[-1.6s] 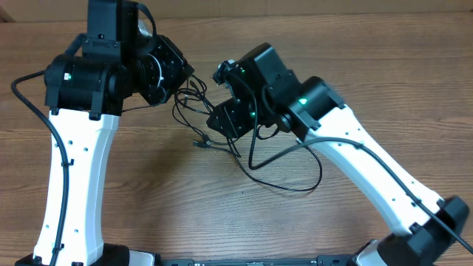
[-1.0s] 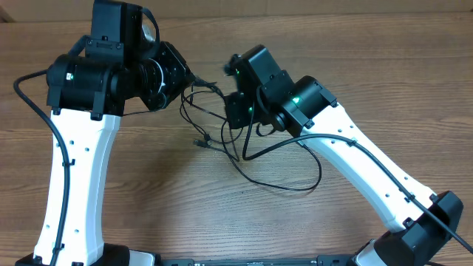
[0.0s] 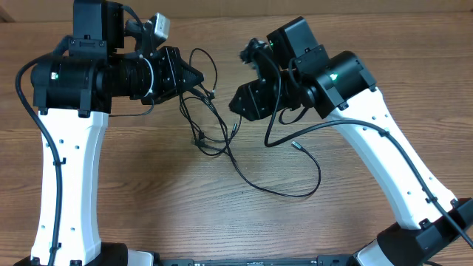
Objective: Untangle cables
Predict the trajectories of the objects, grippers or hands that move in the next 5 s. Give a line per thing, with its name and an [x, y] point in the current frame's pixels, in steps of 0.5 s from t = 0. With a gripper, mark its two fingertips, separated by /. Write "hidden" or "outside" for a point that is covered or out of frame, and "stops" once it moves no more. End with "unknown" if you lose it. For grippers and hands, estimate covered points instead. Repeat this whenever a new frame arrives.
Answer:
thin black cable with white tag: [198, 107] [200, 104] [202, 101] [205, 100] [208, 94] [198, 86] [174, 88] [239, 121] [254, 127] [251, 124] [261, 129]
black cable with black plugs: [214, 123] [215, 120] [215, 116] [216, 116] [223, 115] [237, 112] [252, 108] [302, 128] [309, 117] [302, 96] [305, 104]
black cable with silver plug: [251, 154] [253, 150] [254, 146] [256, 146] [260, 151] [274, 156] [297, 158] [318, 162] [316, 151] [308, 137] [306, 140]
robot's left gripper: [201, 77]/[201, 77] [205, 76]/[205, 76] [210, 71]/[210, 71] [210, 71]/[210, 71] [216, 66]/[216, 66] [168, 72]/[168, 72] [131, 83]/[131, 83] [109, 87]/[114, 83] [161, 88]/[174, 83] [197, 95]/[219, 91] [228, 97]/[247, 101]
robot's right gripper: [233, 108]/[249, 101] [216, 133]/[222, 123] [217, 125]/[222, 118] [235, 104]/[243, 92] [219, 117]/[221, 113] [263, 118]/[263, 118] [329, 128]/[329, 128] [386, 119]/[386, 119] [305, 114]/[305, 114] [311, 81]/[311, 81] [317, 87]/[317, 87]

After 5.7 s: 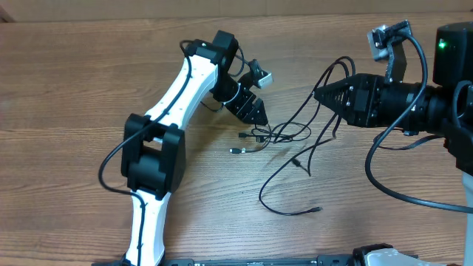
thin black cable with white tag: [273, 137] [280, 136] [285, 133] [254, 110] [181, 89] [111, 93] [77, 96] [61, 92] [48, 112] [34, 132] [21, 151]
black cable with black plugs: [309, 115] [312, 115] [313, 114] [315, 105] [312, 101] [308, 112] [303, 118] [297, 118] [284, 114] [271, 109] [259, 105]
black cable with silver plug: [303, 144] [304, 145] [305, 146] [312, 147] [311, 151] [310, 154] [310, 154] [307, 154] [294, 150] [282, 147] [270, 144]
robot's left gripper: [254, 114]/[267, 123] [260, 130]/[267, 138] [275, 119]/[282, 127] [239, 107]/[239, 107] [144, 57]/[144, 57] [65, 72]/[65, 72] [41, 53]/[41, 53] [1, 80]/[1, 80] outside/[1, 98] [5, 96]/[27, 56] [130, 70]/[163, 53]
robot's right gripper: [319, 96]/[319, 96] [322, 96]/[322, 96] [322, 99]/[322, 99] [340, 103]/[340, 103] [354, 96]/[354, 96] [374, 107]/[374, 107] [353, 110]/[353, 110] [338, 109]/[338, 109] [325, 109]/[325, 109] [297, 105]/[297, 105] [268, 73]/[268, 73]

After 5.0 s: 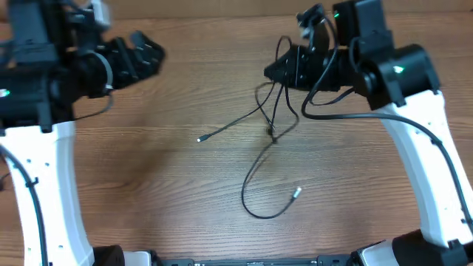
black cable with black plugs: [259, 105] [255, 102] [257, 104] [264, 102] [269, 97] [268, 95] [264, 94] [251, 92] [239, 94] [233, 93] [177, 83]
black cable with silver plug: [270, 144] [259, 133] [258, 131] [267, 127] [268, 122] [264, 121] [265, 126] [257, 129] [249, 128] [260, 130] [277, 133]
robot's left gripper: [130, 70]/[163, 53] [222, 83]/[254, 96] [258, 81]/[271, 89] [256, 76]/[272, 86] [268, 68]/[270, 87] [285, 65]/[283, 83] [271, 62]/[271, 62] [253, 58]/[253, 58] [245, 63]/[245, 63] [250, 74]/[250, 74] [129, 40]/[129, 40]
robot's right gripper: [268, 73]/[268, 73] [260, 54]/[260, 54] [255, 66]/[255, 66] [271, 57]/[271, 57] [279, 37]/[279, 37] [274, 35]/[274, 35] [280, 49]/[297, 69] [281, 78]/[302, 87] [274, 61]/[284, 58] [253, 68]/[255, 66] [338, 77]/[338, 77]

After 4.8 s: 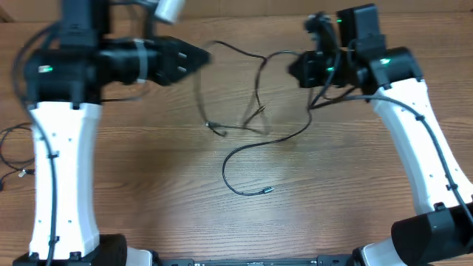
black cable with black plugs: [229, 92] [137, 76] [86, 96] [62, 121] [107, 102] stops
black cable with silver plug: [269, 132] [297, 134] [327, 140] [328, 144] [313, 140] [283, 135] [256, 126] [245, 104] [241, 105] [205, 91] [95, 72]
robot's left gripper: [206, 55]/[206, 55] [50, 46]/[50, 46] [5, 62]/[5, 62] outside [25, 70]/[62, 44] [115, 71]/[146, 53] [200, 76]/[229, 76] [227, 48]/[254, 57] [256, 51]/[256, 51] [216, 30]/[216, 30] outside
robot's right gripper: [294, 70]/[294, 70] [385, 85]/[385, 85] [421, 105]/[421, 105] [409, 104]/[409, 104] [344, 89]/[344, 89] [279, 76]/[279, 76] [261, 31]/[261, 31] [248, 5]/[248, 5] [232, 6]/[232, 6] [275, 14]/[288, 51] [296, 45]/[324, 77]

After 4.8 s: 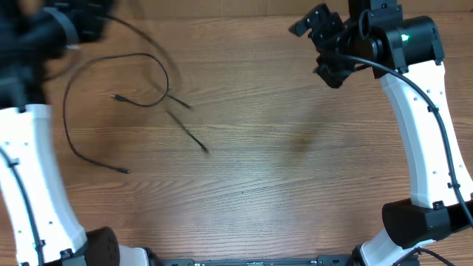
black cable with silver plug: [148, 78] [15, 63] [20, 90] [25, 118] stops
robot's left gripper: outside outside [2, 51]/[24, 15] [62, 112]/[91, 76] stops
robot's right gripper: [294, 36]/[317, 71] [297, 47]/[325, 77] [296, 60]/[330, 81] [287, 75]/[328, 82] [315, 107]/[360, 109] [314, 66]/[360, 68] [361, 84]/[405, 84] [355, 126]/[392, 127] [345, 144]/[379, 147] [343, 149]/[375, 153] [342, 146]/[374, 149]

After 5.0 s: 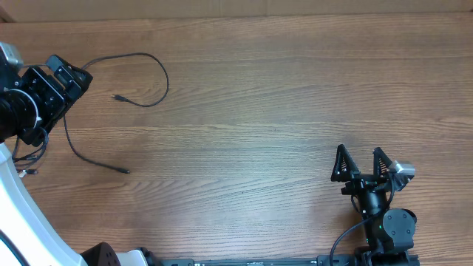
robot's left gripper: [61, 112]/[90, 76] [61, 112]/[90, 76] [41, 121]/[83, 88] [67, 104]/[115, 86] [105, 140]/[147, 135] [110, 156]/[151, 150] [116, 160]/[155, 154] stops

